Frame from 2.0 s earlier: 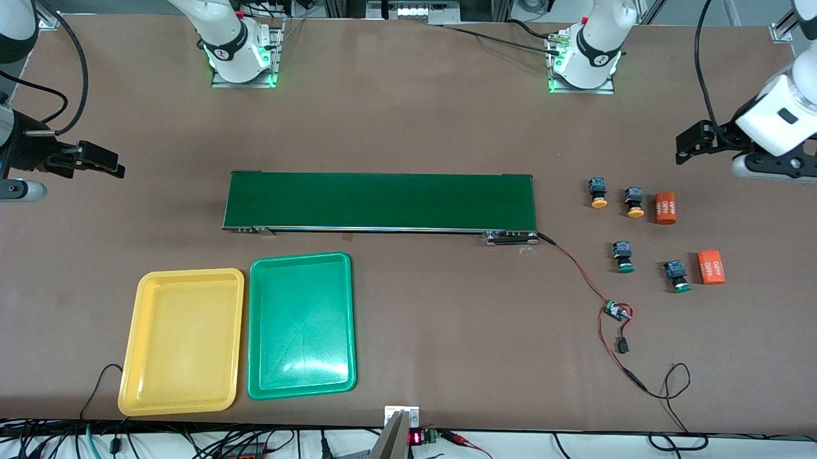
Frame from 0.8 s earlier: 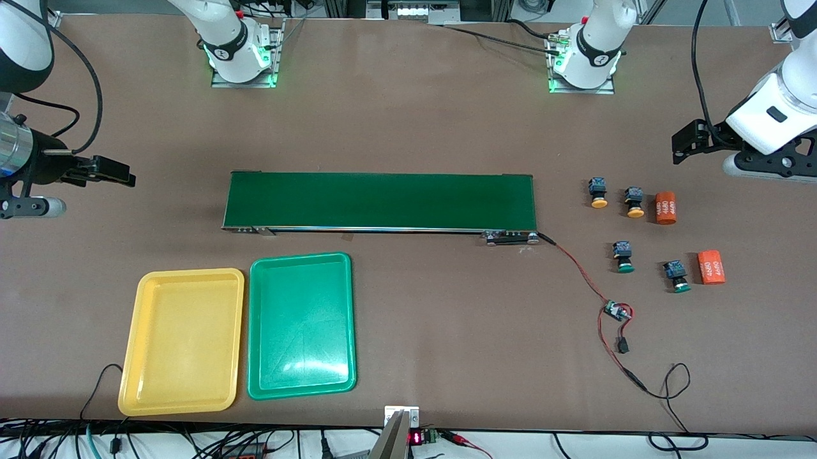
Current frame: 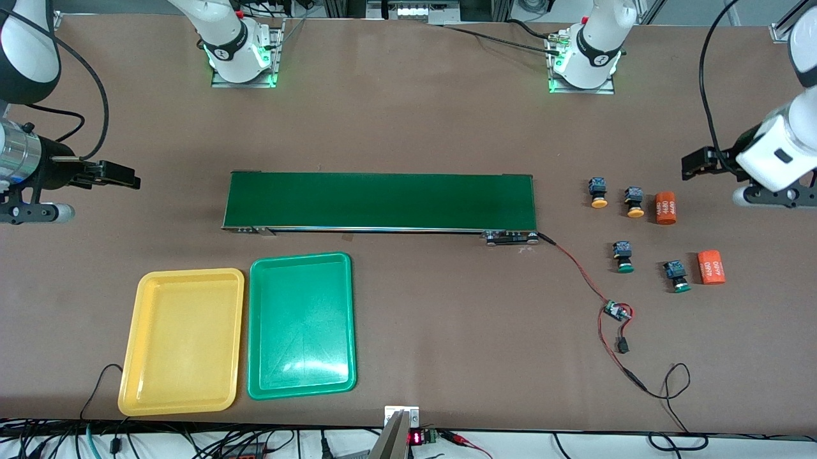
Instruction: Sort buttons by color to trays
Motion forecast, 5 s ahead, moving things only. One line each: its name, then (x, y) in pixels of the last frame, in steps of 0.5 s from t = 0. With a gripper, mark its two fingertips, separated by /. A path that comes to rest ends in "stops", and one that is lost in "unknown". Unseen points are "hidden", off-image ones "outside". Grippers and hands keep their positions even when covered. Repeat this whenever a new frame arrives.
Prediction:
green push button: (623, 256) (623, 256) (623, 256) (623, 256) (623, 256) (623, 256) (621, 255) (612, 242) (561, 220) (520, 204) (506, 200)
robot's left gripper: (684, 176)/(734, 178) (664, 217)/(707, 218) (640, 241)/(677, 241) (612, 253)/(646, 254) (614, 256)/(645, 258) (609, 253)/(630, 254) (609, 252)/(623, 253) (604, 236)/(619, 238) (547, 211)/(563, 212) (512, 197)/(527, 198) (498, 195)/(512, 195)

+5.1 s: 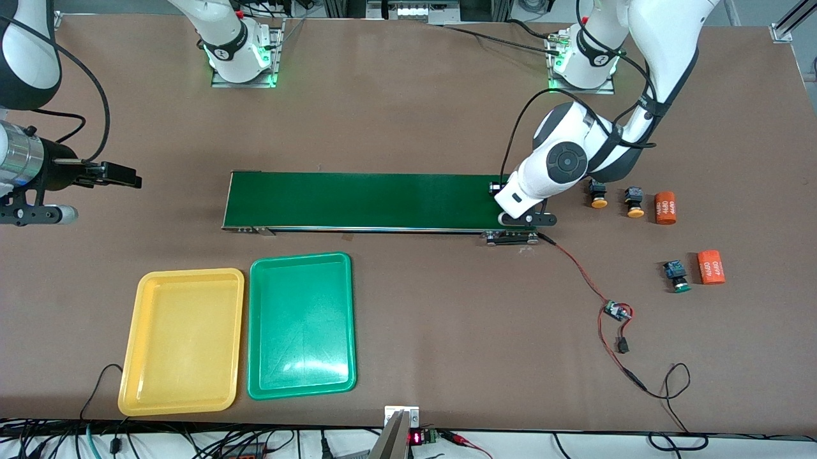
green push button: (503, 199) (500, 199) (493, 199) (485, 199) (477, 199) (469, 199) (461, 199) (454, 199) (447, 199) (439, 199) (432, 199)
green push button: (677, 275) (677, 275) (677, 275) (677, 275) (677, 275) (677, 275) (677, 275) (671, 271) (642, 254) (576, 225) (511, 206)
robot's left gripper: (497, 195)/(513, 195) (500, 188)/(536, 189) (573, 219)/(614, 220) (644, 238)/(684, 239) (661, 264)/(699, 264) (662, 275)/(696, 273) (658, 272)/(689, 269) (659, 264)/(674, 263) (632, 240)/(648, 241) (562, 209)/(578, 209) (502, 198)/(517, 197)
robot's right gripper: (95, 183)/(138, 183) (97, 183)/(140, 183) (114, 174)/(155, 174) (139, 159)/(178, 158) (196, 159)/(236, 158) (209, 164)/(249, 163) (215, 167)/(254, 165) (227, 167)/(265, 164) (232, 166)/(271, 163) stops

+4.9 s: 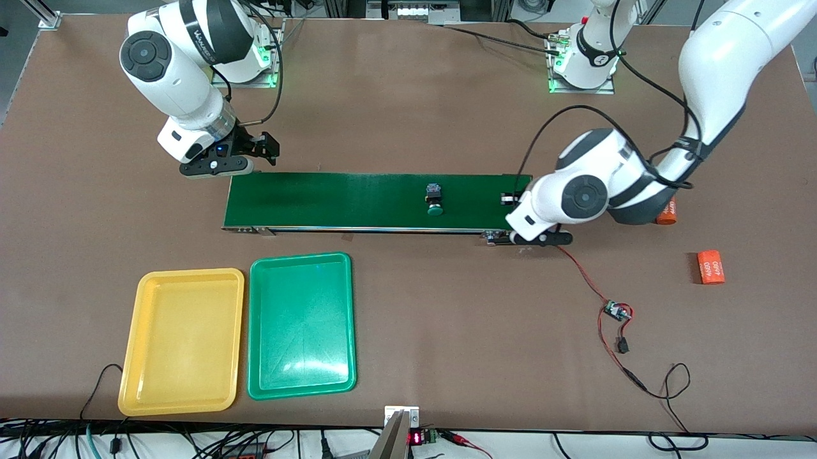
green push button: (434, 199) (427, 199) (419, 199) (410, 199) (403, 199) (395, 199) (388, 198) (381, 198) (373, 198) (366, 198) (357, 198)
green push button: (516, 208) (497, 200) (493, 199) (488, 199) (480, 199) (473, 199) (465, 199) (457, 199) (450, 199) (442, 199) (435, 199)
orange cylinder: (711, 266) (711, 266) (711, 266) (711, 266) hidden hidden hidden (708, 266) (692, 260) (676, 254) (666, 251)
robot's left gripper: (513, 199)/(528, 199) (488, 190)/(503, 190) (486, 189)/(509, 189) (512, 206)/(549, 201) (614, 246)/(652, 236) (674, 266)/(715, 264) (697, 259)/(736, 261) (691, 260)/(727, 262) (690, 262)/(712, 263) (680, 258)/(698, 260) (634, 229)/(652, 237)
robot's right gripper: (233, 166)/(271, 162) (238, 165)/(276, 163) (252, 168)/(290, 165) (253, 167)/(291, 165) (260, 167)/(298, 164) (280, 176)/(318, 174) (307, 182)/(343, 183) (325, 181)/(360, 181) stops

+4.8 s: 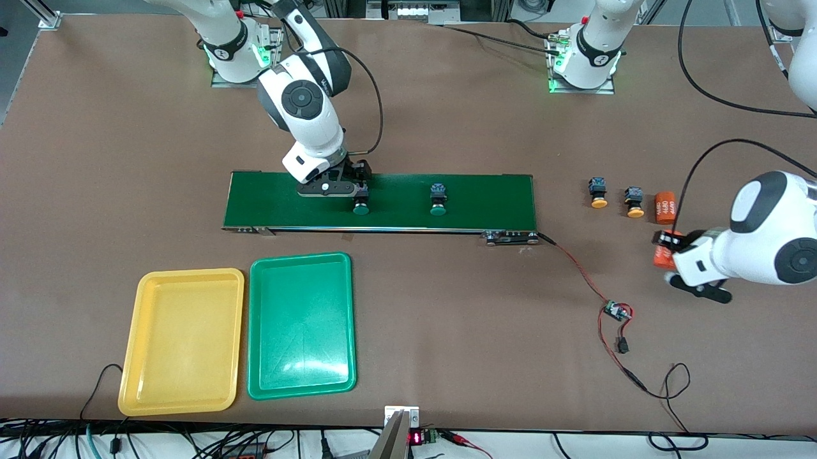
green push button: (361, 198) (352, 198) (343, 199) (325, 213) (289, 249) (284, 284) (288, 286) (291, 287) stops
green push button: (438, 199) (430, 199) (422, 199) (414, 199) (406, 199) (399, 198) (392, 198) (384, 198) (377, 198) (369, 198) (362, 198)
orange cylinder: (666, 251) hidden hidden (500, 198) (492, 194) (488, 196) (483, 196) (478, 196) (473, 196) (464, 196) (457, 196)
robot's left gripper: (657, 241)/(676, 247) (591, 210)/(606, 222) (523, 186)/(534, 202) (499, 181)/(506, 198) (492, 184)/(498, 201) (491, 186)/(497, 203) (493, 185)/(503, 214) (523, 187)/(539, 220) (589, 213)/(616, 242) (608, 230)/(639, 257) (591, 234)/(632, 251)
robot's right gripper: (325, 184)/(360, 184) (329, 189)/(362, 189) (335, 197)/(350, 197) (326, 208)/(342, 209) (275, 249)/(292, 249) (280, 285)/(295, 284) (282, 285)/(297, 284) (272, 287)/(305, 283) (253, 272)/(290, 269) (271, 219)/(308, 219) (313, 197)/(349, 197)

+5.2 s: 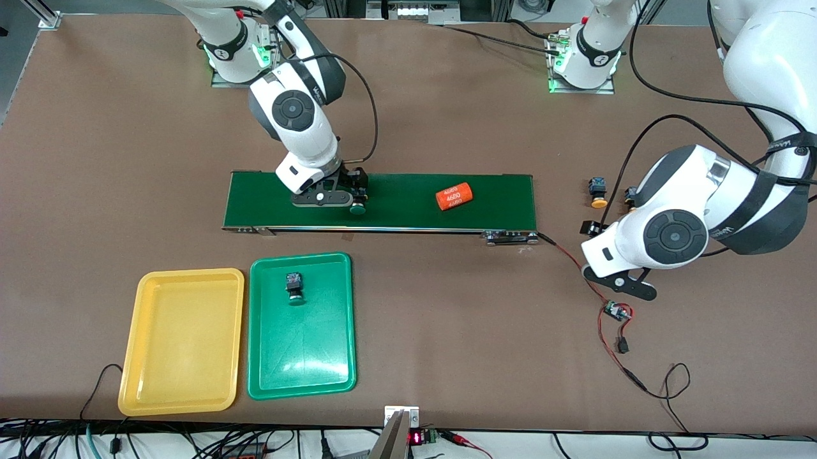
green push button: (359, 198) (350, 198) (342, 198) (335, 198) (322, 214) (308, 238) (312, 271) (314, 282) (317, 285) (320, 288) (323, 292)
orange cylinder: (453, 196) (446, 196) (439, 196) (431, 196) (424, 196) (418, 196) (411, 196) (403, 196) (396, 196) (389, 196) (381, 195)
yellow push button: (597, 193) (597, 193) (597, 193) (597, 193) (597, 193) (597, 193) (597, 193) (591, 194) (569, 195) (535, 194) (501, 193)
robot's left gripper: (594, 233)/(636, 246) (607, 240)/(646, 244) (606, 227)/(645, 228) (593, 207)/(631, 204) (587, 195)/(622, 195) (575, 187)/(607, 188) (578, 188)/(606, 189) (584, 192)/(599, 193) (552, 189)/(568, 192) (496, 179)/(511, 182) (478, 187)/(495, 188)
robot's right gripper: (321, 191)/(356, 191) (323, 186)/(357, 186) (325, 189)/(358, 189) (329, 195)/(345, 195) (320, 206)/(335, 206) (301, 244)/(318, 243) (306, 282)/(322, 280) (309, 286)/(324, 284) (301, 287)/(327, 284) (287, 287)/(322, 283) (269, 269)/(306, 266)

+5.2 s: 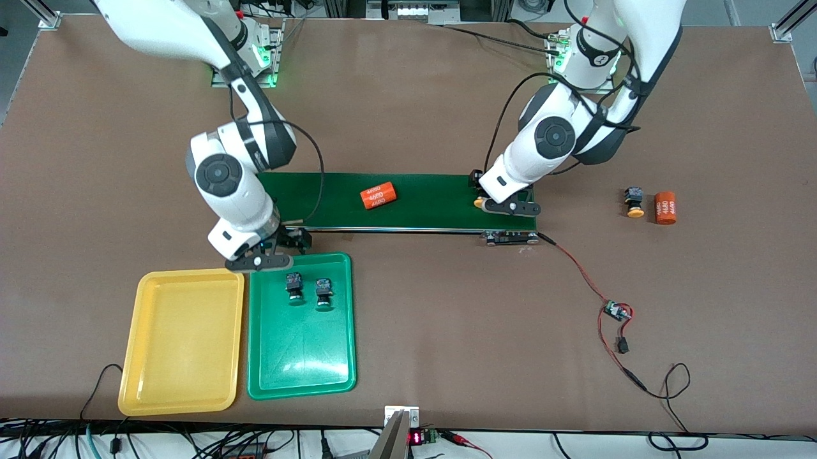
orange cylinder: (378, 195) (369, 195) (362, 195) (354, 195) (347, 195) (339, 195) (331, 195) (323, 195) (316, 195) (310, 195) (304, 195)
yellow push button: (484, 193) (475, 193) (468, 193) (461, 193) (454, 193) (446, 193) (438, 193) (430, 193) (423, 193) (416, 193) (411, 193)
orange cylinder: (665, 208) (665, 208) (665, 208) (665, 208) (665, 208) (670, 208) (641, 208) (591, 208) hidden (496, 199) (498, 199)
robot's left gripper: (476, 188)/(503, 191) (532, 196)/(570, 196) (622, 213)/(662, 216) (670, 211)/(707, 219) (657, 206)/(690, 213) (659, 208)/(678, 212) (649, 204)/(667, 210) (570, 205)/(588, 213) (510, 191)/(520, 207) (494, 185)/(500, 203) (511, 186)/(526, 218)
robot's right gripper: (264, 252)/(301, 250) (243, 205)/(282, 203) (230, 185)/(271, 184) (203, 178)/(246, 178) (144, 168)/(191, 170) (109, 157)/(154, 160) (115, 157)/(160, 159) (116, 154)/(161, 156) (115, 150)/(160, 152) (116, 147)/(160, 150) (125, 136)/(167, 139)

